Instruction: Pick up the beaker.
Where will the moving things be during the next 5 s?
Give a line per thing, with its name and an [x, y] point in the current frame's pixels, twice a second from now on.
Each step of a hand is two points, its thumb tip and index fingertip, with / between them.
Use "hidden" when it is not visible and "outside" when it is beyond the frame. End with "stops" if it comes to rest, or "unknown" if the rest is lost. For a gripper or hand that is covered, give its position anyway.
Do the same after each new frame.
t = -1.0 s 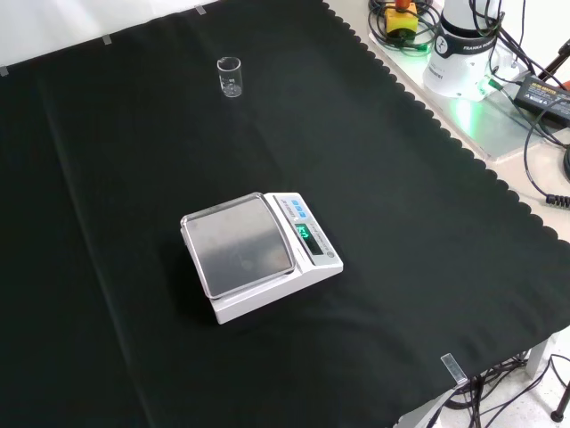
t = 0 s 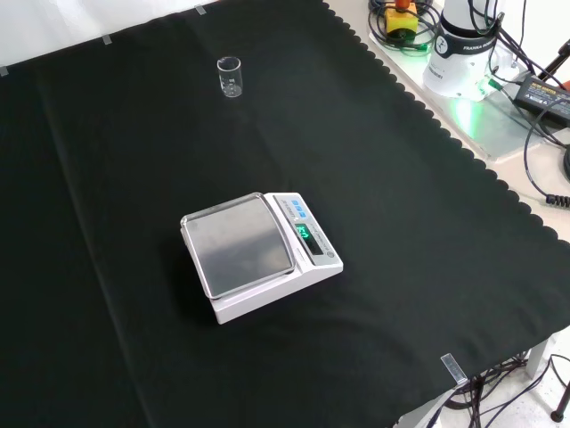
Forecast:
white robot hand: outside outside outside outside outside [214, 1]/[257, 15] [222, 7]/[267, 22] [223, 23]/[270, 37] [217, 33]/[262, 46] [206, 35]/[251, 48] [196, 37]/[240, 50]

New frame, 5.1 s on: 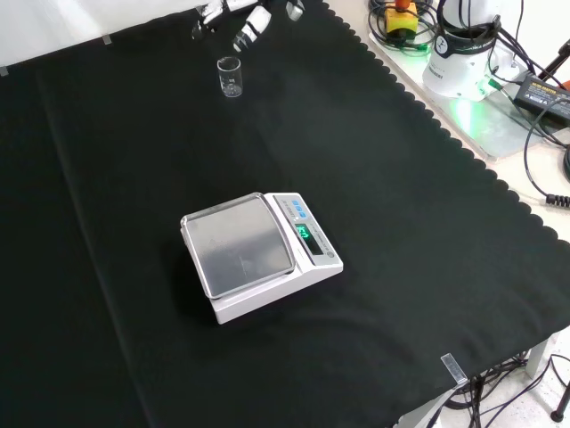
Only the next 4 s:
clear glass beaker: [230, 77] [230, 77] [230, 77] [238, 77] [246, 77] [252, 72] [250, 50] [248, 28] [247, 11]
white robot hand: [194, 37]/[238, 50] [193, 64]/[236, 72] [199, 67]/[241, 76] [211, 68]/[248, 78] [223, 70]/[255, 80] [233, 67]/[261, 77] [233, 45]/[262, 54] [233, 23]/[263, 31] [233, 5]/[264, 12]

